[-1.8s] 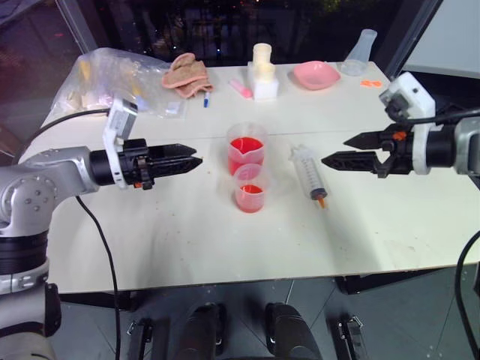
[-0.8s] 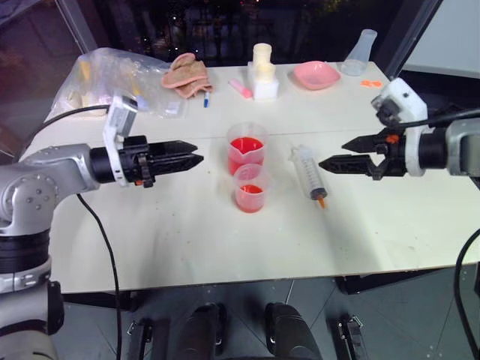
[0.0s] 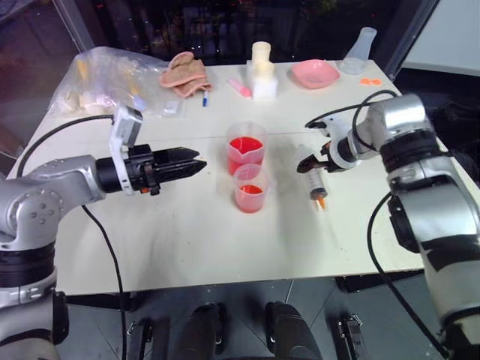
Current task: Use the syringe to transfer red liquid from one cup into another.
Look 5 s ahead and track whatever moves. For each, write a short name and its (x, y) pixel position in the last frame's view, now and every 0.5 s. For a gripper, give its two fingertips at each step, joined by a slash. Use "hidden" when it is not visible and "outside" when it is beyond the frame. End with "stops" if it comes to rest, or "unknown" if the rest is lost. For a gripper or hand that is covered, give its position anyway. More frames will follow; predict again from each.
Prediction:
clear plastic syringe with orange tip: (309, 173) (309, 173) (305, 163) (283, 99) (261, 77) (244, 108) (237, 118) (236, 119) (237, 119) (234, 120) (234, 121)
left gripper: (207, 163)/(199, 153) (203, 164)/(194, 155) (204, 157)/(196, 148) (201, 137)/(193, 128) (200, 121)/(192, 112) (211, 110)/(204, 101) (232, 99)/(224, 92) (241, 94)/(232, 87) (242, 95)/(233, 88) (241, 97)/(230, 89) (243, 94)/(235, 90)
right gripper: (296, 171)/(301, 163) (287, 175)/(292, 166) (289, 163)/(295, 155) (267, 98)/(283, 94) (245, 76)/(268, 74) (229, 108)/(252, 105) (224, 120)/(244, 114) (222, 121)/(243, 114) (224, 121)/(245, 115) (221, 123)/(242, 115) (221, 125)/(242, 118)

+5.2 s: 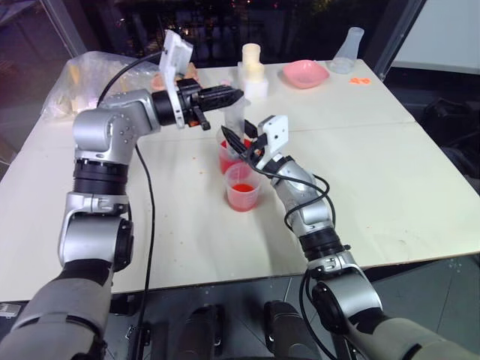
clear plastic syringe with orange tip: (234, 121) (234, 120) (235, 119) (235, 118) (235, 116) (235, 115) (235, 112) (236, 106) (238, 86) (253, 65) (257, 106)
left gripper: (244, 93)/(237, 90) (245, 90)/(238, 87) (246, 86)/(239, 83) (247, 82)/(239, 79) (247, 79)/(239, 76) (247, 76)/(239, 74) (246, 71)/(238, 68) (255, 70)/(233, 60) (223, 85)/(209, 74) (200, 83)/(186, 76) (223, 71)/(211, 65)
right gripper: (221, 125)/(242, 119) (221, 125)/(242, 118) (221, 123)/(243, 117) (221, 122)/(243, 116) (221, 122)/(243, 116) (221, 122)/(243, 116) (222, 119)/(243, 112) (223, 115)/(245, 107) (223, 92)/(246, 84) (234, 75)/(263, 67) (239, 113)/(266, 107)

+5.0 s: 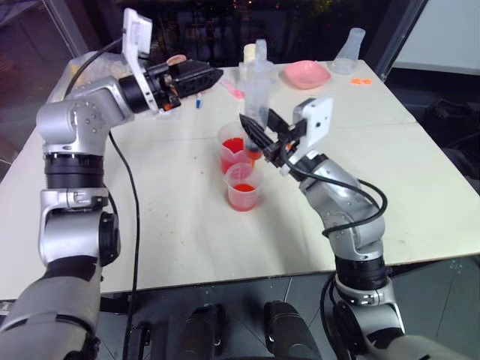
clear plastic syringe with orange tip: (257, 106) (253, 116) (251, 119) (248, 123) (250, 127) (250, 129) (247, 131) (242, 133) (244, 133) (257, 103) (309, 93)
left gripper: (223, 71)/(211, 65) (247, 76)/(235, 67) (235, 68)/(222, 59) (240, 74)/(228, 64) (251, 81)/(241, 71) (252, 83)/(249, 76) (250, 88)/(249, 82) (245, 88)/(245, 83) (248, 88)/(242, 83) (232, 102)/(223, 92) (225, 148)/(217, 133)
right gripper: (239, 113)/(266, 107) (235, 122)/(262, 115) (234, 125)/(260, 118) (232, 129)/(256, 122) (234, 132)/(259, 124) (234, 133)/(259, 124) (232, 134)/(256, 126) (227, 133)/(251, 126) (227, 133)/(253, 126) (239, 103)/(269, 98) (294, 91)/(313, 87)

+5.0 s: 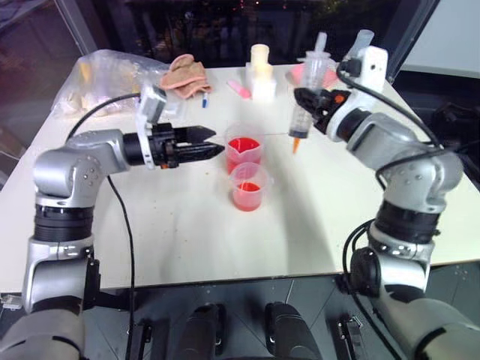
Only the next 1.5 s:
clear plastic syringe with orange tip: (309, 93) (303, 156) (302, 164) (302, 170)
left gripper: (225, 148)/(217, 133) (233, 155)/(224, 137) (234, 154)/(226, 135) (235, 152)/(227, 133)
right gripper: (294, 91)/(313, 87) (290, 155)/(298, 142) (286, 164)/(294, 152) (285, 168)/(292, 158)

